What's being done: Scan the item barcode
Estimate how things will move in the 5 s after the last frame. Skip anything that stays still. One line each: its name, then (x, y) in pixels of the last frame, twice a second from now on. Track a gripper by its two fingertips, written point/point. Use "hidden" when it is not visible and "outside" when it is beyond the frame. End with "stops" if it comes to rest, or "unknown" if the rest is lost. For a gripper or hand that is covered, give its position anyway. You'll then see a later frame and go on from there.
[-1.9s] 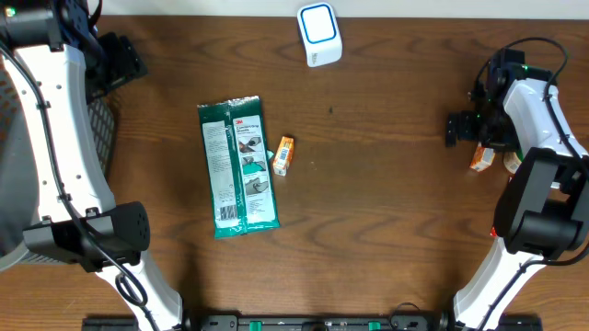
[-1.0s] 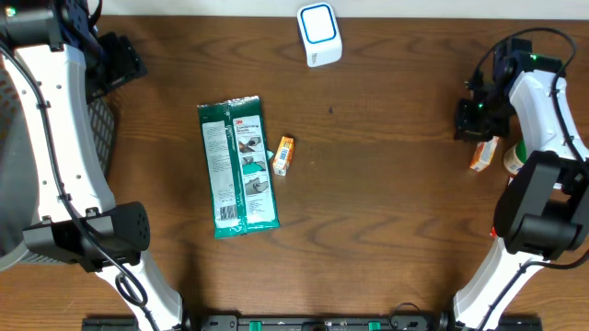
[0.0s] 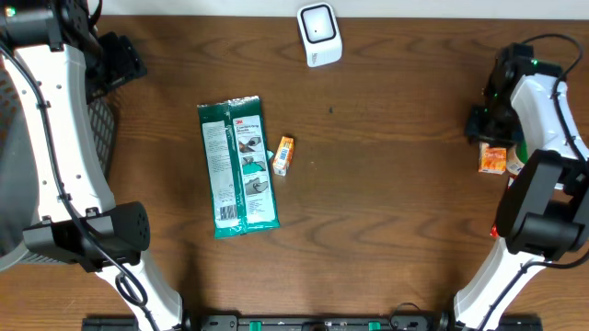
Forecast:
small orange tissue pack: (283, 155) (283, 155) (283, 155) (283, 155) (290, 157) (297, 159) (322, 163) (352, 169) (376, 173) stops
robot's right gripper: (468, 141)/(484, 145) (352, 121)/(386, 131) (265, 146)/(301, 147) (259, 145)/(301, 152) (274, 152)/(296, 157) (289, 158)/(291, 158) (373, 154)/(377, 154) (378, 169)/(381, 169) (353, 172)/(381, 175) (348, 167)/(378, 169) (342, 160)/(369, 162)

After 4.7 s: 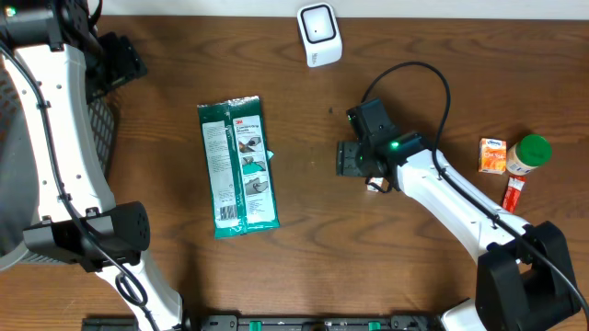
small orange tissue pack: (376, 172) (370, 171) (363, 171) (357, 170) (355, 169) stops
robot's right gripper: (340, 160)/(370, 162) (362, 154)/(385, 157) (388, 169)/(388, 169) (353, 165)/(357, 166) (355, 157)/(374, 162) (358, 161)/(372, 166) (357, 165)/(369, 169) (355, 166)/(367, 170) (347, 160)/(362, 166) (348, 162)/(364, 168) (354, 158)/(370, 165)

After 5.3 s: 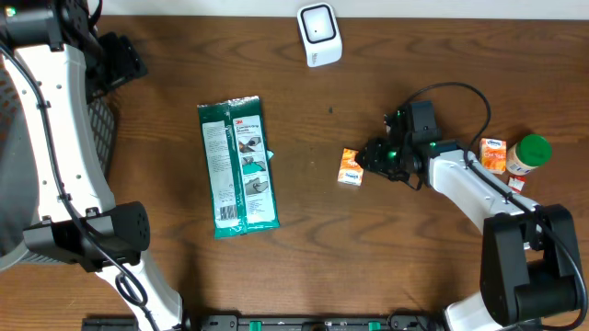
robot's right gripper: (357, 159)/(370, 165) (356, 168)/(362, 170) (356, 168)/(363, 170) (354, 168)/(361, 169) (357, 169)/(357, 169) (360, 175)/(360, 175) (360, 176)/(360, 176) (363, 180)/(363, 180) (383, 169)/(383, 169) (403, 162)/(403, 162) (427, 145)/(427, 145)

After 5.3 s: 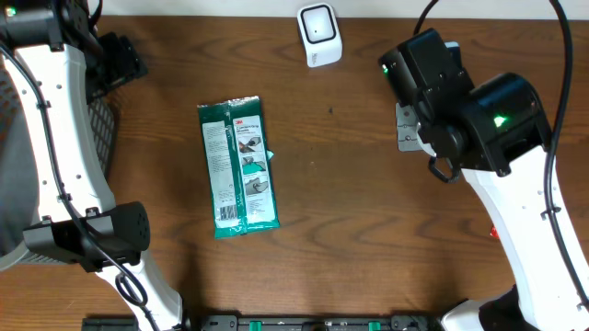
small orange tissue pack: hidden hidden (339, 2) (331, 11) (332, 27) (330, 29) (332, 26) (338, 23) hidden hidden hidden
robot's right gripper: (432, 119)/(432, 119) (412, 90)/(412, 90) outside (327, 6)/(327, 6) (332, 32)/(332, 32) (328, 30)/(328, 30) (332, 28)/(332, 28) (348, 14)/(348, 14) (403, 51)/(403, 51) (477, 107)/(477, 107) (489, 142)/(489, 142)

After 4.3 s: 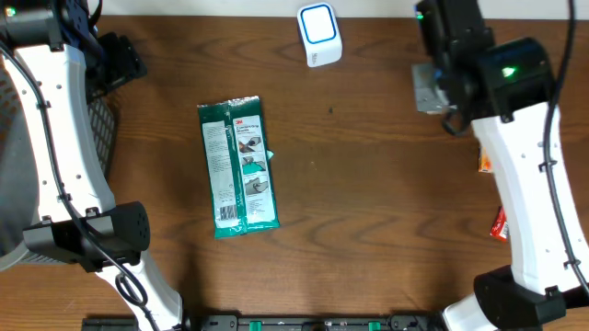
small orange tissue pack: hidden hidden (485, 177) (490, 195) stops
robot's right gripper: (452, 89)/(452, 89) (490, 127)/(490, 127) (495, 171)/(495, 171) (474, 174)/(518, 194) (458, 172)/(503, 192) (384, 155)/(421, 163) (282, 162)/(318, 150) (239, 178)/(278, 158) (252, 181)/(279, 171) (267, 168)/(290, 163) (254, 180)/(270, 176)

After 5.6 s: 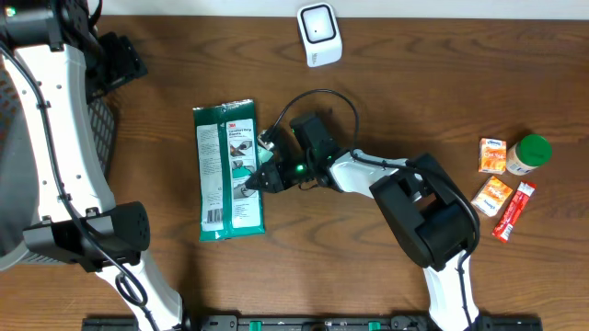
green 3M glove packet: (228, 171) (226, 173) (269, 172) (291, 225) (282, 272) (278, 283) (278, 286) (278, 279) (279, 236) (276, 207) (280, 182)
robot's right gripper: (247, 185)/(253, 183) (251, 181)/(251, 181) (300, 180)/(300, 180) (325, 220)/(325, 220) (298, 266)/(298, 254) (296, 290)/(294, 272) (294, 295)/(293, 283) (294, 293)/(294, 293) (290, 238)/(290, 238) (280, 221)/(280, 221) (286, 189)/(286, 189)

